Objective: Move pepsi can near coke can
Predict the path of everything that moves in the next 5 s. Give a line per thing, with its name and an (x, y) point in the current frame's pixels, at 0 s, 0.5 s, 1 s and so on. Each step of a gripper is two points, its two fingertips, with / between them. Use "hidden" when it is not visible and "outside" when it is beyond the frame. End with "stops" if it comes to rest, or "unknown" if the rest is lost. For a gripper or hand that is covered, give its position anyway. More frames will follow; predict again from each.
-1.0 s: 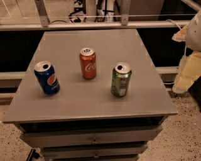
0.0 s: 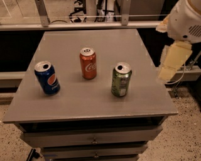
robot gripper: (162, 82)/(157, 29) (133, 77)/(125, 24) (104, 72)/(93, 18) (78, 82)/(69, 30) (63, 92)/(48, 42) (61, 92)/(46, 50) (59, 93)/(43, 58) (56, 94)/(42, 65) (50, 97)/(42, 70) (51, 94)/(46, 74) (58, 82)/(51, 71)

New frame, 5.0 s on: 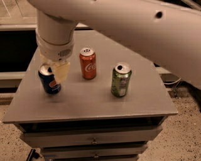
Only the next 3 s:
blue pepsi can: (50, 79) (59, 93) (70, 114) (87, 157) hidden hidden hidden
robot gripper: (58, 82)/(51, 71) (63, 64)/(59, 59) (67, 53)/(64, 50) (79, 46)/(76, 44) (96, 42)/(94, 39) (96, 40)/(93, 38) (95, 39)/(92, 36)

